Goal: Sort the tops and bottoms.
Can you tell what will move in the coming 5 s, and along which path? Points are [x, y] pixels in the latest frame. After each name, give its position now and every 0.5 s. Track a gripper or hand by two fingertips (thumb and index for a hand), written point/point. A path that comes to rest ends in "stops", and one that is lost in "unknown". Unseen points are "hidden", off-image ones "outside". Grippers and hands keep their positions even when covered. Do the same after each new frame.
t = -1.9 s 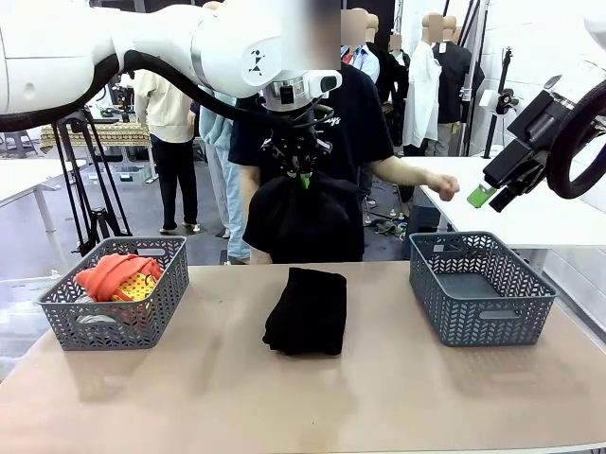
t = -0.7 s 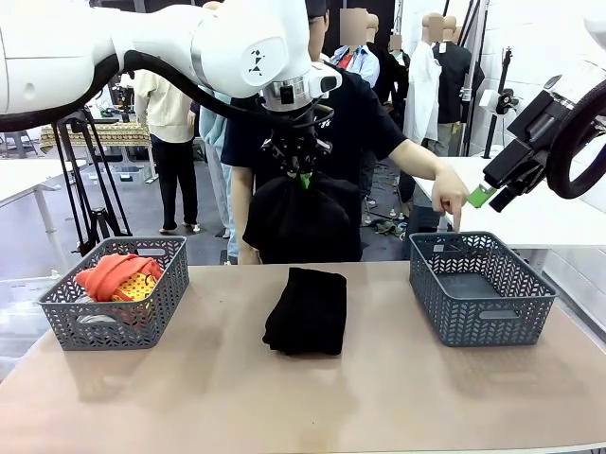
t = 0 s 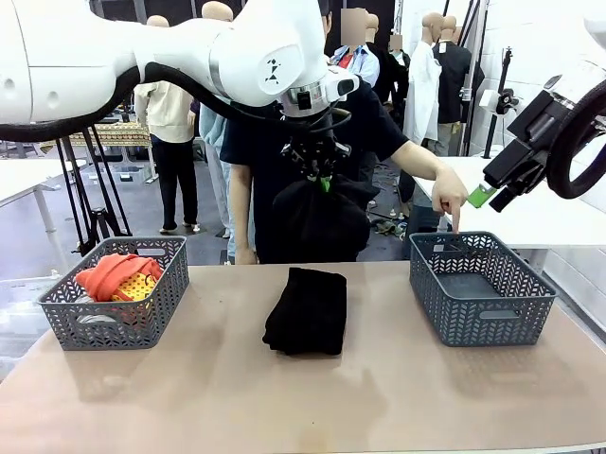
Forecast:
bunched black garment: [323, 218] [326, 219] [375, 206] [424, 208] [441, 218] [487, 228] [485, 240] [473, 261] [477, 283] stops
hand on the right: [443, 211]/[455, 234] [438, 205]/[450, 227] [437, 201]/[449, 223] outside outside [416, 200]/[427, 219] [372, 243]/[379, 253] outside outside outside outside
robot's left gripper: [325, 188]/[321, 188] [326, 191]/[322, 190] [384, 172]/[379, 172] [424, 176]/[420, 177] [439, 185]/[435, 185] [495, 201]/[491, 201] [492, 215]/[488, 215] [475, 236]/[470, 236] [486, 229]/[463, 230] [492, 229]/[454, 230] [493, 228]/[453, 229]
robot's right gripper: [494, 209]/[472, 204] [494, 209]/[472, 204] [532, 171]/[509, 166] [596, 152]/[568, 143] [582, 155]/[556, 147] stops

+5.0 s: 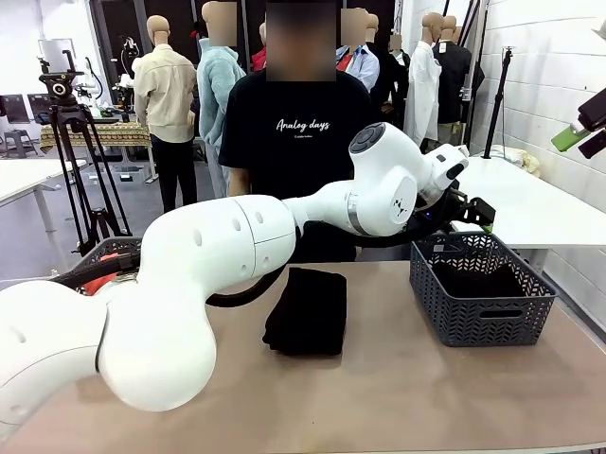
robot's left gripper: [493, 228]/[453, 229] [493, 228]/[453, 229] [495, 221]/[455, 222] [476, 172]/[433, 169] [431, 156]/[388, 150] [435, 185]/[393, 178] [380, 215]/[338, 212] [319, 230]/[273, 228] [330, 205]/[286, 205] stops

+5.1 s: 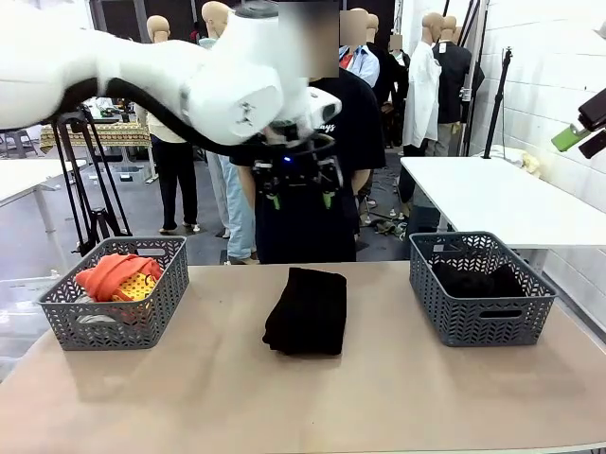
robot's left gripper: [326, 204]/[282, 205] [222, 210]/[172, 206] [215, 208]/[165, 204] [192, 198]/[142, 197] [167, 190]/[118, 194] [171, 191]/[123, 197] stops
robot's right gripper: [583, 154]/[557, 146] [583, 154]/[557, 146] [583, 154]/[557, 146] [583, 154]/[557, 146] [583, 154]/[557, 146] [540, 157]/[519, 148] [393, 207]/[374, 203] [367, 256]/[345, 263] [357, 266]/[334, 276] [357, 265]/[333, 275] [330, 241]/[304, 252]

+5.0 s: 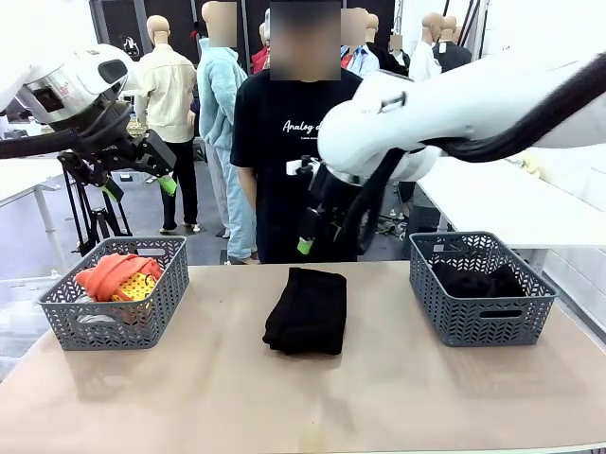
robot's right gripper: [330, 241]/[304, 252] [333, 260]/[302, 271] [331, 261]/[299, 272] [326, 262]/[290, 269] [347, 275]/[311, 279] [332, 293]/[295, 292] [331, 297]/[294, 300] [334, 301]/[298, 305] [330, 305]/[304, 306] [321, 308]/[314, 308] [319, 308]/[318, 308]

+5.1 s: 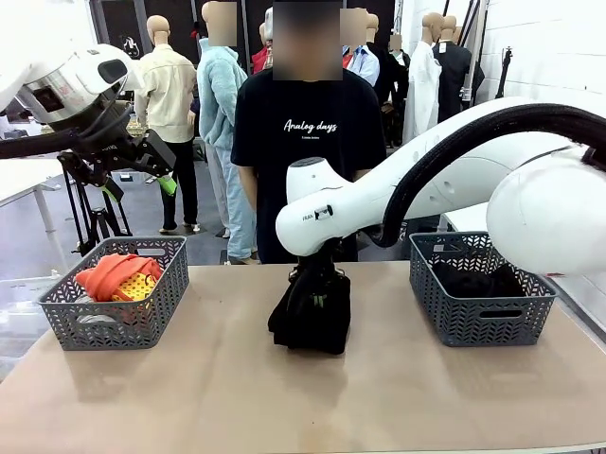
black shorts: [312, 311] [307, 291] [303, 272] [302, 251] [321, 226] [310, 216] [313, 214] [308, 215] [311, 216] stops
hand on the right: outside outside outside outside outside outside outside [359, 260]/[364, 269] [387, 252]/[394, 258] [426, 202]/[435, 212] [444, 178]/[454, 194]
robot's right gripper: [318, 305]/[318, 305] [312, 229]/[312, 229] [308, 196]/[307, 196] [312, 201]/[311, 201] [323, 120]/[323, 120] [313, 113]/[312, 113] stops

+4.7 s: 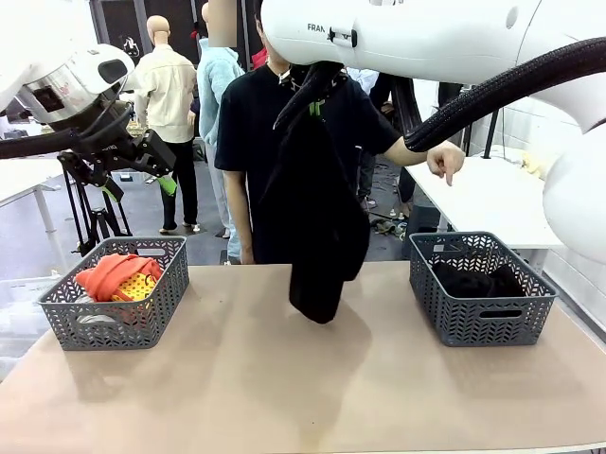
black shorts: [315, 217] [313, 217] [306, 216] [315, 198] [383, 159] [416, 147] [406, 166] [436, 208] [476, 191] [516, 173] [487, 208]
hand on the left: [255, 266]/[249, 275] [255, 266]/[249, 275] [257, 264]/[251, 273] [261, 262]/[255, 271] [263, 262]/[258, 270] [267, 258]/[262, 266] [273, 253]/[269, 261] [277, 253]/[272, 260] [280, 252]/[276, 258] [283, 250]/[280, 257] outside
hand on the right: [440, 173]/[450, 186] [446, 182]/[457, 200] [445, 184]/[457, 203] [446, 181]/[457, 201] outside [447, 181]/[457, 201] [450, 182]/[459, 203] [447, 186]/[457, 205] [416, 209]/[422, 224] [384, 233]/[387, 243] outside
robot's right gripper: [315, 112]/[314, 112] [315, 112]/[314, 112] [315, 112]/[314, 112] [320, 98]/[319, 98] [388, 17]/[387, 17] [429, 28]/[428, 28] [421, 43]/[420, 43] [485, 103]/[485, 103] [495, 58]/[494, 58] [522, 54]/[521, 54] [492, 112]/[491, 112]

